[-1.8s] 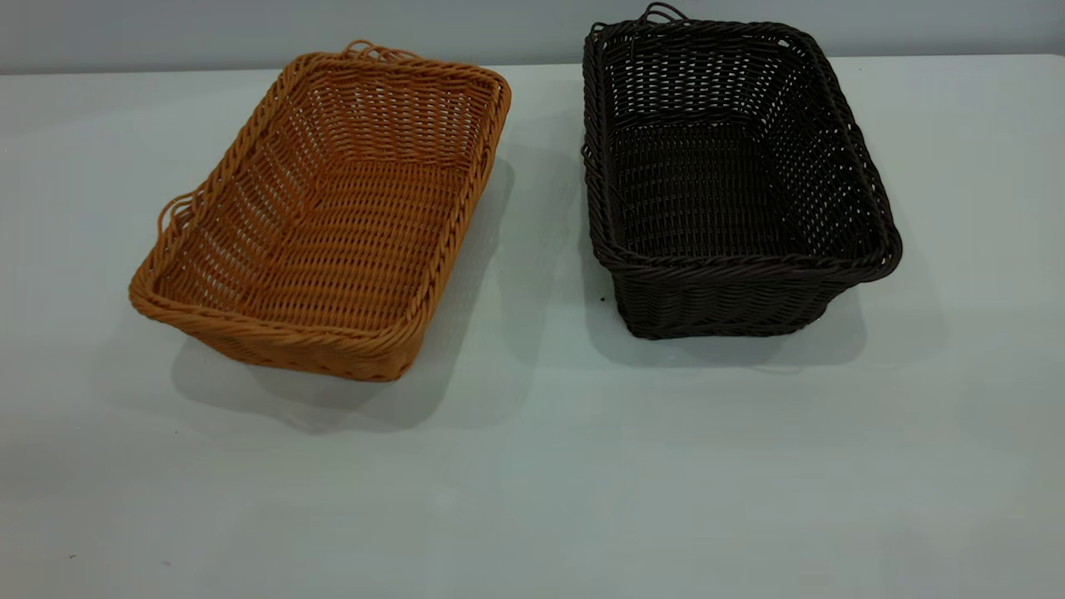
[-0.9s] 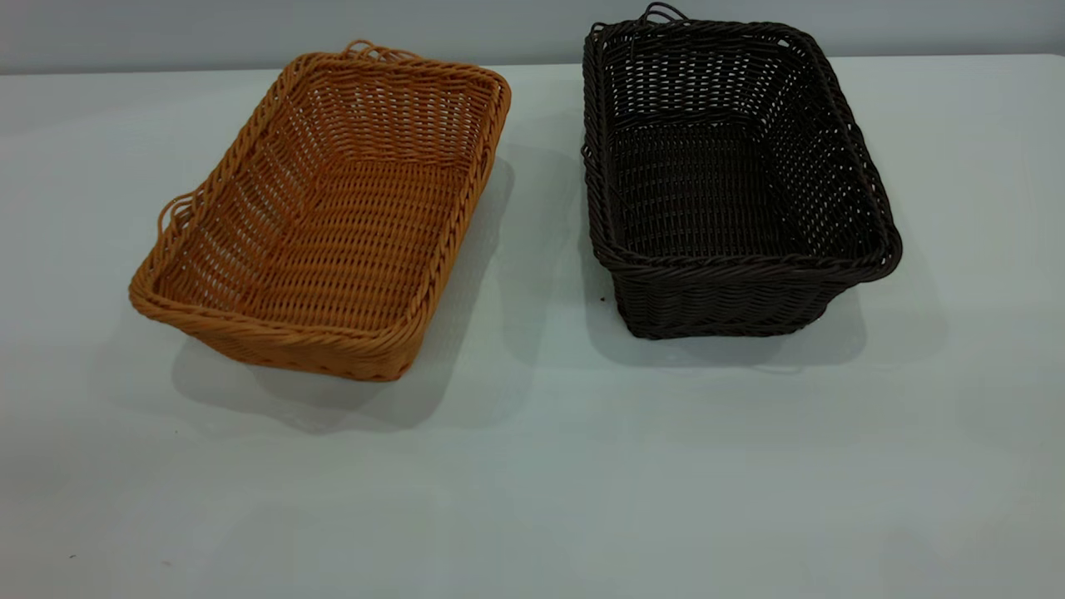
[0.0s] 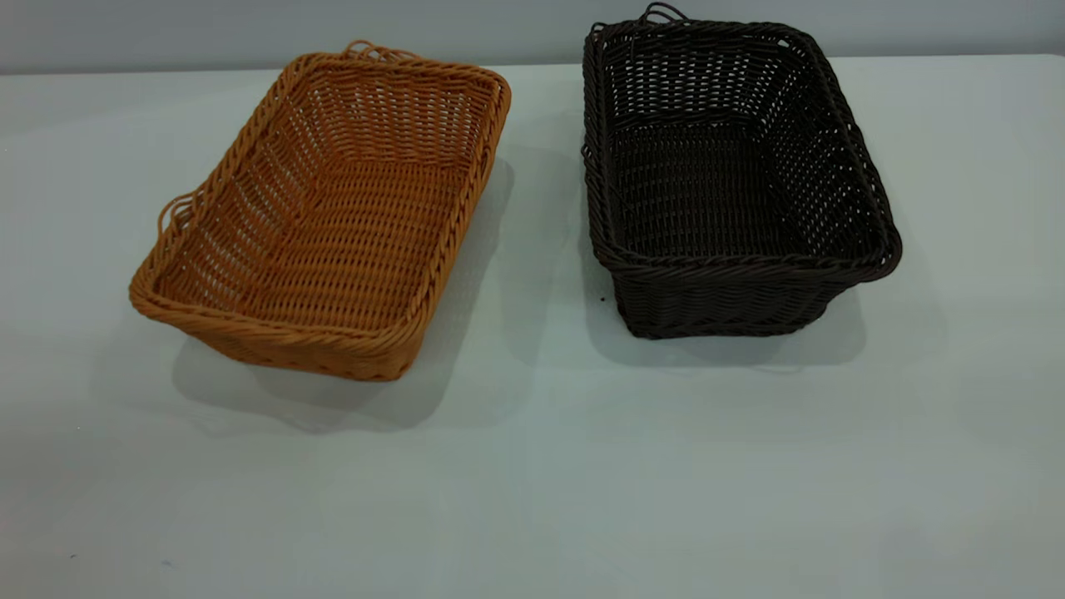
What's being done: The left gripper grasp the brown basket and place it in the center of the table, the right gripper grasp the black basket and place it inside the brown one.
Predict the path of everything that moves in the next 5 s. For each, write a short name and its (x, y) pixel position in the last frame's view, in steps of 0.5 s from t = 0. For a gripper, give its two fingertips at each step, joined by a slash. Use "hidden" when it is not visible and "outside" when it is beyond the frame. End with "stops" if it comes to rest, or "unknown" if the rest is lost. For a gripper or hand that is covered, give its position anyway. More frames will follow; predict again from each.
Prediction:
brown wicker basket: (330, 218) (330, 218) (330, 218) (330, 218) (330, 218) (330, 218) (330, 218) (340, 218) (369, 253) (410, 272) (443, 271)
black wicker basket: (730, 178) (730, 178) (730, 178) (730, 178) (730, 178) (730, 177) (730, 176) (730, 149) (747, 59) (771, 7) (804, 1)
robot's left gripper: outside outside outside outside outside (82, 102)/(152, 102) (228, 189)/(286, 188) (259, 204)/(267, 204) (292, 201)/(297, 205) (453, 176)/(452, 184) (469, 180)/(469, 190)
robot's right gripper: outside outside (841, 244)/(929, 273) (625, 229)/(681, 309) (691, 251)/(722, 326) (708, 283)/(732, 348) (707, 284)/(730, 347) (724, 299)/(728, 310) (827, 99)/(832, 111) (882, 60)/(891, 71) (937, 53)/(945, 63)

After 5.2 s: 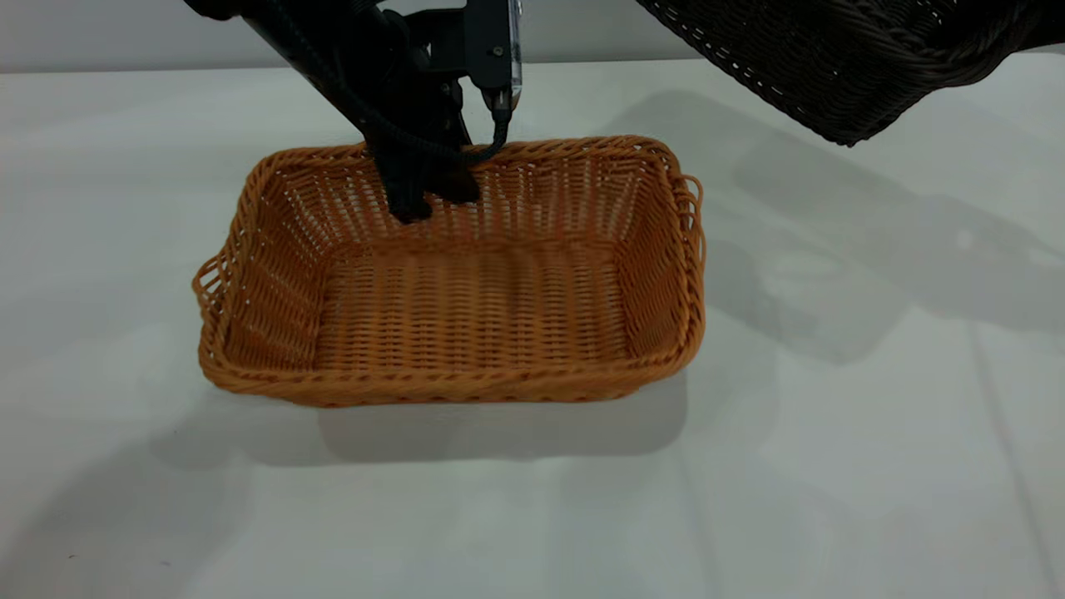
brown wicker basket: (454, 271) (456, 273) (456, 273) (456, 273) (475, 274) stops
black wicker basket: (820, 0) (820, 0) (569, 80) (473, 170) (472, 216) (478, 225) stops
robot's left gripper: (470, 172)/(471, 196) (465, 30)/(466, 87) outside outside outside outside outside stops
robot's right gripper: (937, 54)/(945, 65) (936, 54)/(944, 65) (760, 113)/(771, 120) (660, 199)/(671, 202) (670, 218)/(689, 222) (673, 178)/(737, 186) outside outside stops

